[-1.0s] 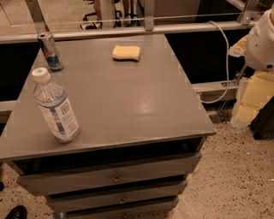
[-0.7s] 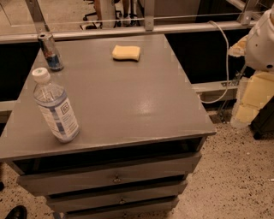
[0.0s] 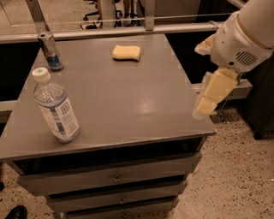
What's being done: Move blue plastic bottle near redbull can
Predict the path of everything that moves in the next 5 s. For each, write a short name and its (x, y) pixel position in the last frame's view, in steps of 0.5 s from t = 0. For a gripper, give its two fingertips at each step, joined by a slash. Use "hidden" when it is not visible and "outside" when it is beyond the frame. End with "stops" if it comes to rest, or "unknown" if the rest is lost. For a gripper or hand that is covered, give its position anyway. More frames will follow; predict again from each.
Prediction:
clear plastic bottle with blue label: (56, 108) (56, 108) (56, 108) (56, 108) (56, 108) (56, 108) (56, 107) (82, 88) (102, 65) (98, 63) (91, 50)
robot gripper: (198, 116)/(196, 50) (164, 115)/(167, 52) (136, 117)/(143, 57) (105, 129)/(112, 66) (77, 133)/(87, 72) (52, 134)/(64, 78) (42, 121)/(55, 91) (69, 98)/(81, 71) (90, 76)/(102, 51) (86, 73)/(98, 49) (81, 61)/(91, 38)

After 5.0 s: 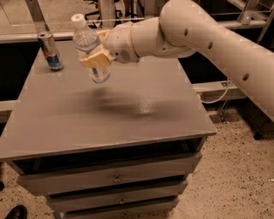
clear plastic bottle with blue label: (91, 50) (86, 39) (81, 27) (72, 31) (68, 35) (67, 39) (67, 41) stops
robot gripper: (81, 61)/(91, 38) (76, 48)/(86, 25) (71, 34)/(81, 13) (63, 37)/(72, 18) (58, 41)/(68, 24) (56, 43)/(67, 26) (56, 46)/(67, 28) (57, 49)/(67, 29) (58, 56)/(68, 28) (67, 55)/(81, 23) (86, 52)/(100, 15)

